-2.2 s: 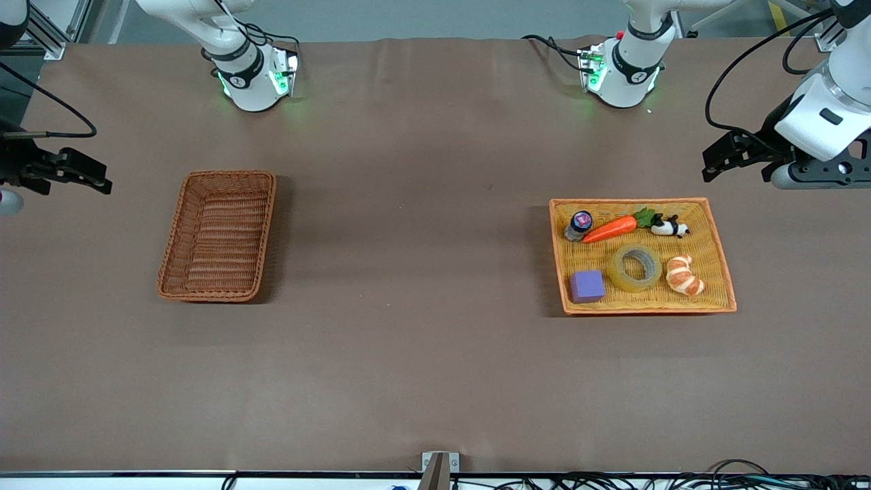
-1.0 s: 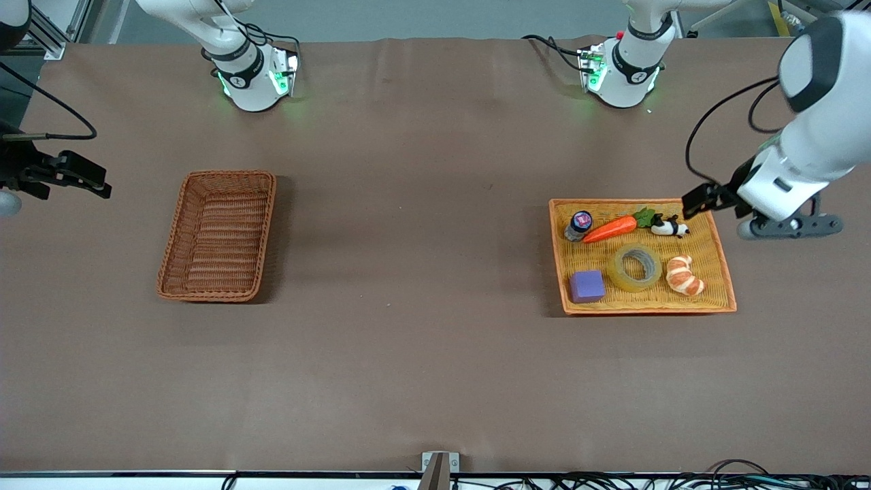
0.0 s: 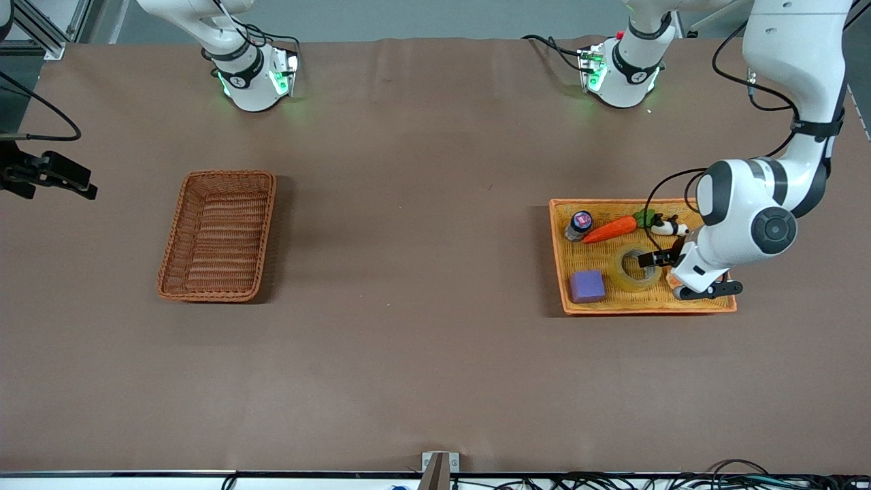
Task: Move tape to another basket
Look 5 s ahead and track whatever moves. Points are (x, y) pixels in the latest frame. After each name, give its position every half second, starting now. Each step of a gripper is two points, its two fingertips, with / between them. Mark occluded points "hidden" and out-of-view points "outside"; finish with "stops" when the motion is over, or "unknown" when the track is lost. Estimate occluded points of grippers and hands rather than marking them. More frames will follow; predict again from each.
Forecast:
yellow tape roll: (633, 268) (633, 268) (635, 265) (623, 252) (537, 243) (454, 235) (400, 235) (395, 242) stops
robot's left gripper: (644, 263)/(680, 258) (631, 268)/(664, 261) (641, 267)/(656, 264) (658, 246)/(666, 244) (565, 240)/(575, 239) (462, 230)/(471, 229) (409, 233)/(418, 233) (399, 246)/(419, 246) (456, 256)/(500, 252) (550, 252)/(600, 248) (640, 217)/(691, 207)
robot's right gripper: (35, 193)/(92, 194) (27, 193)/(85, 193) (31, 193)/(89, 193) (31, 192)/(89, 192) (30, 192)/(88, 192) (30, 193)/(88, 192) (29, 193)/(86, 193) (32, 196)/(89, 196) (42, 201)/(99, 200) (156, 233)/(205, 229) (298, 240)/(339, 243)

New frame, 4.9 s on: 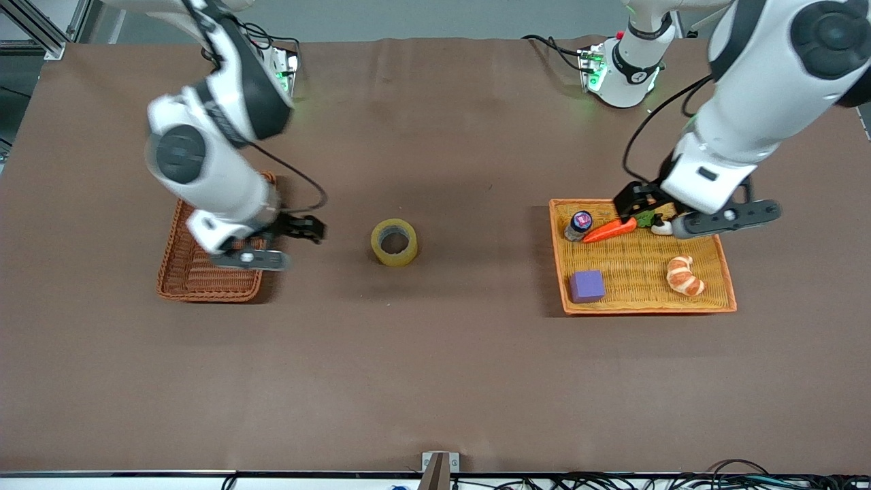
yellow tape roll: (395, 242) (395, 242) (395, 242) (395, 241) (396, 237) (350, 242) (266, 243) (215, 234) (227, 233) stops
robot's left gripper: (620, 221)/(671, 212) (688, 208)/(741, 203) (704, 193)/(758, 190) (709, 193)/(761, 190) (708, 192)/(762, 191) (704, 192)/(759, 192) stops
robot's right gripper: (271, 238)/(314, 240) (339, 251)/(377, 253) (357, 242)/(391, 240) (363, 236)/(396, 233) (373, 239)/(384, 238) (346, 246)/(354, 247) (226, 240)/(235, 241) (189, 234)/(198, 234) (205, 235)/(213, 234) (194, 239)/(210, 237) (136, 257)/(181, 253)

